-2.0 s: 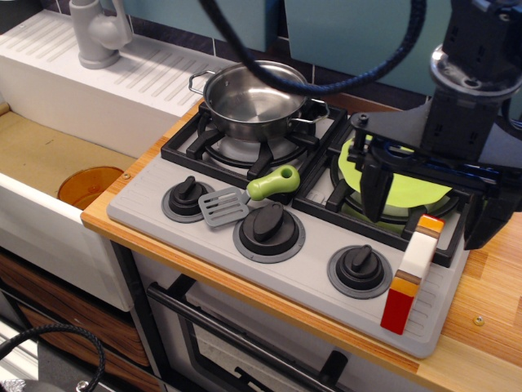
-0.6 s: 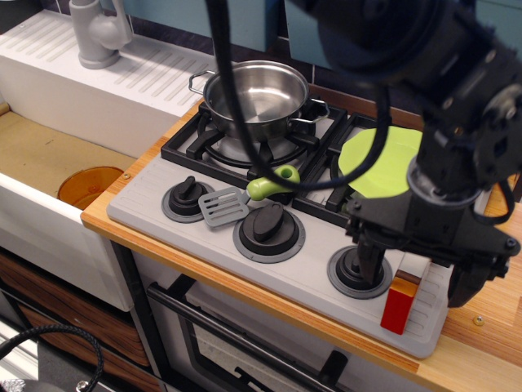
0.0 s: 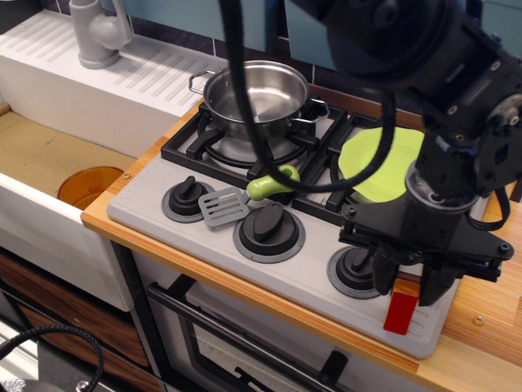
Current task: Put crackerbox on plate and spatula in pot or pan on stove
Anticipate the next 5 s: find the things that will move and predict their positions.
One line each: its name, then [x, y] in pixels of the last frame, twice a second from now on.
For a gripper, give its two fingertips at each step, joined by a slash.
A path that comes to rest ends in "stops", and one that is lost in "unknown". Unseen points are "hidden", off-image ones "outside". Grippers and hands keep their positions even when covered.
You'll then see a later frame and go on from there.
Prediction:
red and white cracker box: [412, 276] [426, 260] [440, 211] [385, 132] [378, 120] [397, 151] [413, 163] stops
black robot gripper: [383, 292]/[426, 304] [398, 273]/[443, 287] [413, 219]/[459, 234] [358, 140]/[397, 151] [349, 127]/[386, 138] [352, 147]/[409, 165] [348, 150]/[423, 178] [346, 145]/[421, 176] [339, 146]/[412, 177] [312, 138]/[375, 171] [272, 124]/[320, 158]

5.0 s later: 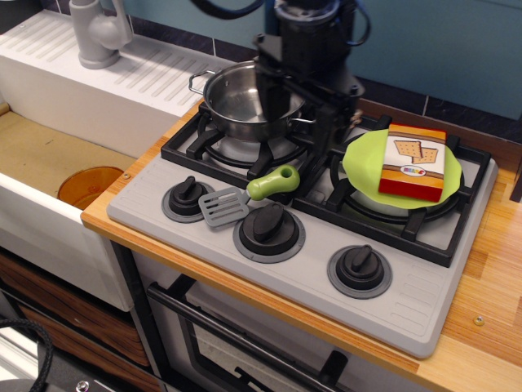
grey spatula with green handle: [248, 195] [248, 195] [248, 195] [248, 195] [241, 195] [250, 189] [258, 152] [232, 76] [222, 61] [225, 73] [228, 86]
black robot gripper: [272, 124]/[320, 158] [253, 145]/[301, 177] [248, 154]/[298, 188] [245, 171]/[293, 199] [245, 179]/[282, 201] [256, 175]/[289, 193] [266, 140]/[299, 157] [243, 63]/[273, 80] [231, 49]/[259, 65] [239, 53]/[276, 71] [247, 56]/[294, 76]

